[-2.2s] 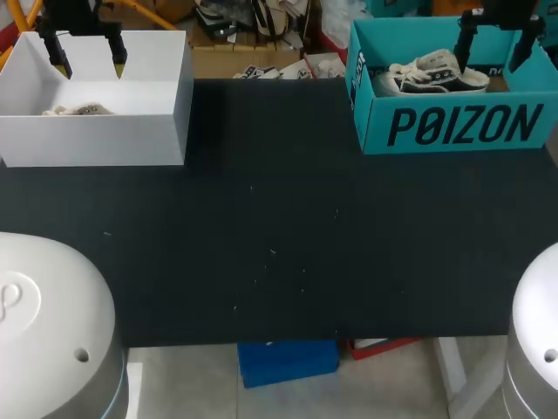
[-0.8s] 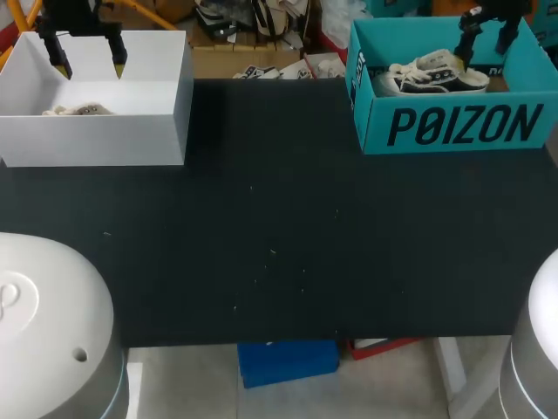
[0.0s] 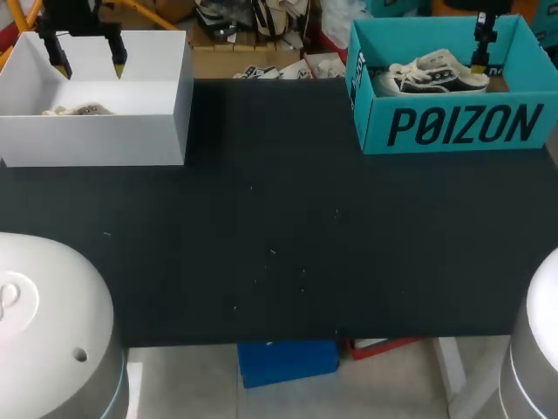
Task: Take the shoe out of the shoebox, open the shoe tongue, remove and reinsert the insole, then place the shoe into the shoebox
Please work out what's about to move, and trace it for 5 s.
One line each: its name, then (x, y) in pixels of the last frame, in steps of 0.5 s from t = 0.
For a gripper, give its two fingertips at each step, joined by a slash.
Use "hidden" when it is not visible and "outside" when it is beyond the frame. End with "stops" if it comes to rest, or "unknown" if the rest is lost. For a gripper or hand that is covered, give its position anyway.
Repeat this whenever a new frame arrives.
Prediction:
black and white canvas sneaker: (432, 82) (432, 82) (432, 82) (432, 82) (432, 82) (432, 83) (432, 84) (436, 66) (442, 44) (438, 33) (388, 69)
robot's right gripper: (475, 72)/(481, 44) (465, 69)/(466, 40) (446, 59)/(443, 47) (438, 71)/(436, 61) (442, 86)/(440, 77) (436, 104)/(434, 95) (435, 100)/(435, 100) (442, 77)/(442, 76) (441, 52)/(441, 51) (453, 29)/(453, 29) (422, 33)/(422, 32)

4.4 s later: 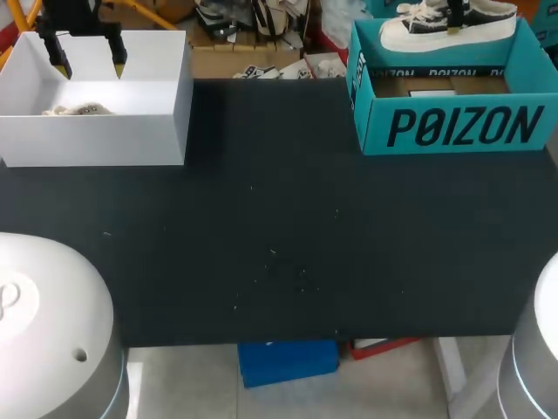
black and white canvas sneaker: (448, 25) (398, 61) (349, 97) (299, 134) (281, 178) (269, 198) (265, 204) stops
robot's right gripper: (452, 33)/(452, 32) (433, 29)/(433, 29) (355, 80)/(355, 79) (300, 149)/(300, 148) (282, 192)/(282, 191) (273, 211)/(273, 210) (267, 221)/(268, 216) (263, 215)/(264, 182) (264, 185)/(259, 146) (288, 183)/(281, 143) (289, 183)/(282, 144)

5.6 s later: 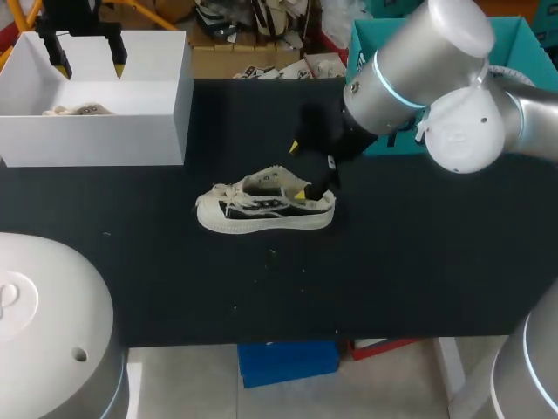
robot's left gripper: (71, 75)/(116, 75) (71, 75)/(116, 75) (71, 75)/(116, 75) (71, 75)/(116, 75) (71, 75)/(116, 75) (71, 75)/(116, 75) (71, 75)/(116, 75) (73, 78)/(118, 78) (118, 111)/(166, 112) (148, 132)/(196, 137) (154, 137)/(201, 141)
robot's right gripper: (296, 197)/(292, 157) (309, 205)/(309, 167) (321, 215)/(320, 179) (320, 214)/(319, 180) (313, 222)/(313, 189) (309, 225)/(308, 192) (307, 226)/(307, 195) stops

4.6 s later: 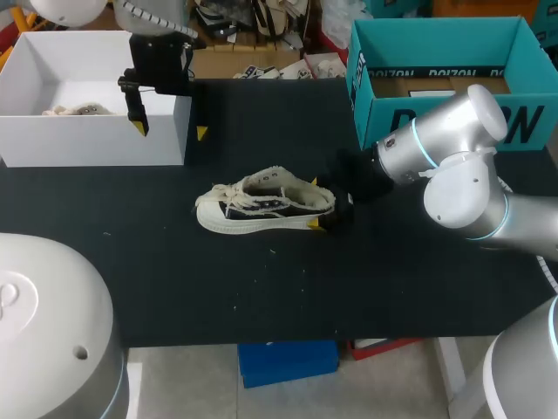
robot's left gripper: (148, 132)/(196, 136) (163, 142)/(210, 146) (216, 160)/(261, 170) (239, 178)/(282, 190) (248, 185)/(288, 199) (250, 188)/(281, 200) (261, 195)/(264, 196) (262, 184)/(263, 185) (253, 170)/(254, 170) (241, 174)/(242, 174) (223, 181)/(224, 181)

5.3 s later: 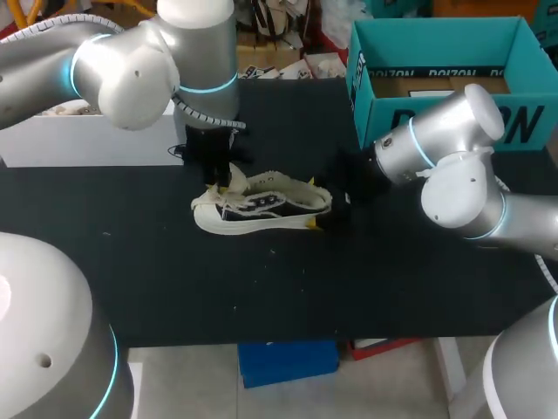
robot's left gripper: (217, 191)/(218, 192) (208, 188)/(234, 194) (213, 164)/(244, 182) (252, 137)/(265, 159) (274, 152)/(275, 156) (274, 154)/(274, 154) (269, 173)/(269, 173) (276, 187)/(276, 187) (276, 198)/(276, 198) (277, 207)/(277, 207) (278, 215)/(278, 215)

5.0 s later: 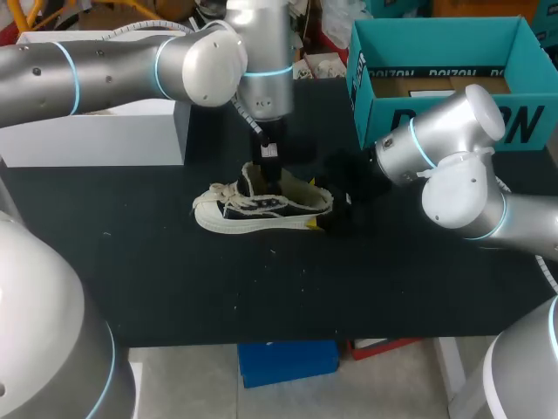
robot's left gripper: (278, 215)/(278, 215) (279, 220)/(279, 220) (279, 222)/(279, 222) (276, 218)/(275, 226) (268, 213)/(269, 225) (266, 210)/(266, 222) (265, 200)/(267, 215) (267, 209)/(267, 211) (269, 209)/(269, 210) (269, 199)/(269, 200) (267, 195)/(268, 196)

